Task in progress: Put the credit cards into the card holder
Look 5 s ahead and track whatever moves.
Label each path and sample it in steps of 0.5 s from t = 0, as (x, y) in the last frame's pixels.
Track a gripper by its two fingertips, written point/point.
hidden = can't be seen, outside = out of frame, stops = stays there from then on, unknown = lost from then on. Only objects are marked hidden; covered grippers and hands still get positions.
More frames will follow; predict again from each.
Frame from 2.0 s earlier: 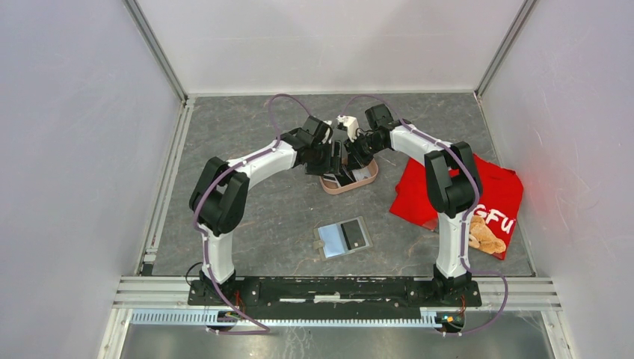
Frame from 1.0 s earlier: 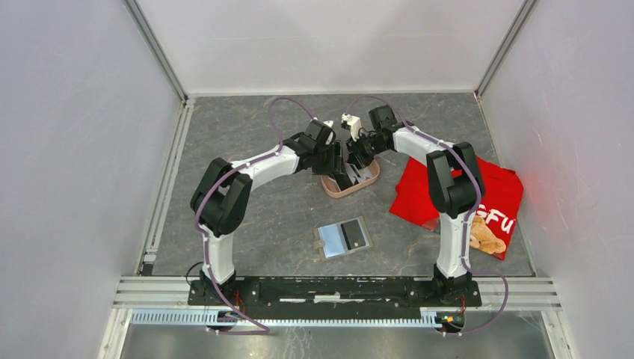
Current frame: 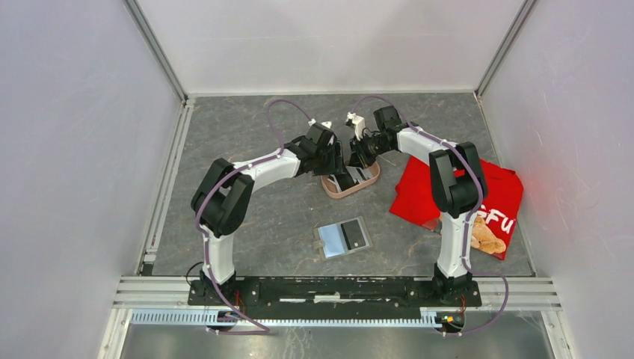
robot's left gripper: (330, 172)/(345, 171) (334, 171)/(348, 170) (331, 165)/(347, 165) (320, 166)/(336, 166) (302, 142)/(323, 147) (304, 152)/(323, 160) stops
robot's right gripper: (347, 169)/(348, 168) (347, 169)/(348, 168) (351, 155)/(354, 150) (351, 173)/(357, 164) (355, 154)/(367, 132) (341, 178)/(357, 164) (337, 178)/(354, 165) (338, 180)/(354, 168) (337, 181)/(353, 168) (338, 180)/(350, 170) (340, 176)/(350, 167)

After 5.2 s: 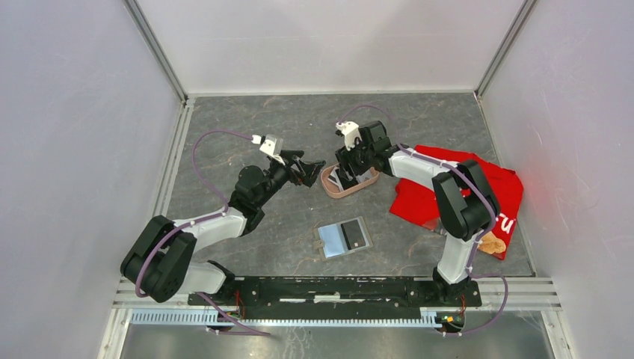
robot's right gripper: (341, 173)/(352, 164) (338, 179)/(351, 169) (341, 178)/(350, 171) (344, 172)/(354, 165) (335, 181)/(348, 169) (336, 178)/(347, 169) (339, 169)/(348, 161) (338, 179)/(352, 166) (336, 179)/(345, 170) (339, 170)/(339, 170) (336, 170)/(336, 170)

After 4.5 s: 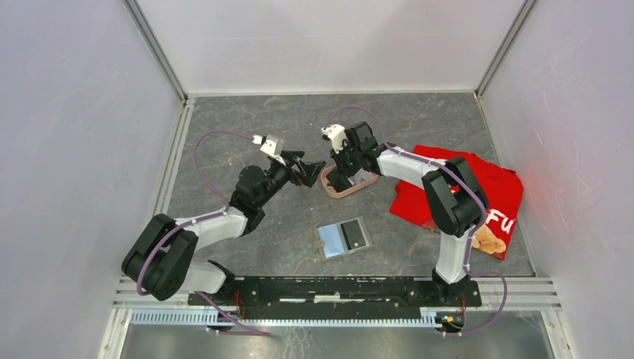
robot's left gripper: (305, 152)/(324, 161) (305, 152)/(324, 161) (305, 152)/(324, 161) (307, 153)/(323, 160) (322, 141)/(329, 145) (330, 156)/(334, 156) (338, 162)/(341, 161) (340, 166)/(343, 166) stops

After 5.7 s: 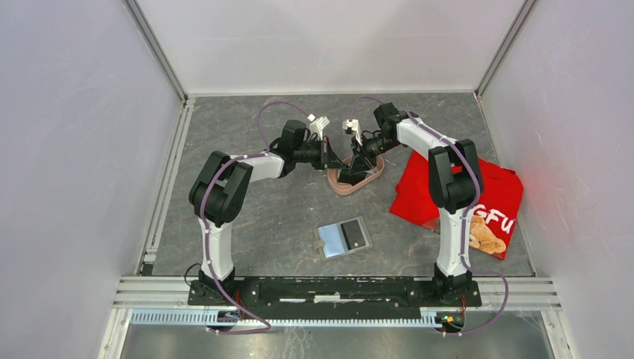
black credit card: (352, 176) (352, 176) (352, 177) (352, 177) (353, 177) (350, 178) (352, 164) (366, 162) (375, 187) (369, 199) (363, 202)
robot's left gripper: (346, 167)/(346, 167) (346, 169)/(346, 169) (344, 173)/(344, 173) (344, 170)/(344, 170) (345, 170)/(345, 170) (344, 170)/(344, 170) (321, 154)/(334, 163) (315, 172)/(325, 182) (324, 198)/(332, 206) (339, 201)/(345, 203) (355, 199)/(359, 200)
robot's right gripper: (350, 172)/(350, 171) (349, 173)/(350, 166) (354, 169)/(356, 159) (359, 168)/(360, 158) (355, 175)/(355, 166) (351, 175)/(351, 175) (351, 164)/(351, 164) (382, 151)/(382, 151) (376, 193)/(376, 193) (371, 199)/(371, 199) (367, 200)/(367, 200)

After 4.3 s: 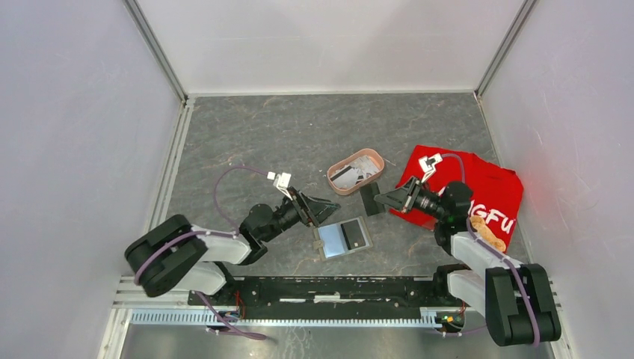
black credit card: (371, 198) (365, 201) (360, 205) (354, 207) (352, 209) (352, 211) (355, 226) (354, 229) (352, 232) stops
robot's left gripper: (331, 201)/(340, 204) (349, 202)/(354, 202) (363, 199)/(363, 199) (352, 204)/(352, 204) (351, 208)/(351, 208) (349, 207)/(349, 208) (310, 190)/(320, 195) (308, 220)/(320, 219) (309, 234)/(321, 234) (316, 234)/(324, 233) (317, 234)/(324, 233)
robot's right gripper: (375, 197)/(375, 197) (368, 199)/(368, 199) (366, 200)/(366, 200) (362, 206)/(367, 194) (356, 217)/(357, 209) (355, 209)/(355, 209) (358, 224)/(358, 224) (357, 233)/(357, 233) stops

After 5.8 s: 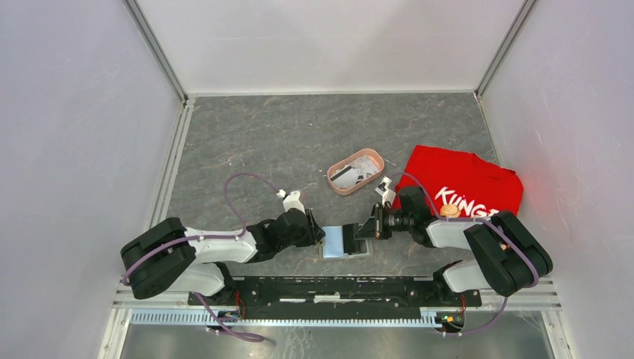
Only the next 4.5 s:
robot's left gripper: (317, 234)/(323, 233) (315, 235)/(321, 234) (310, 236)/(321, 235) (315, 242)/(326, 241) (318, 242)/(326, 241) (319, 242)/(326, 241) (320, 242)/(327, 241) (314, 235)/(325, 233) (329, 241)/(338, 241) (363, 245)/(367, 246)

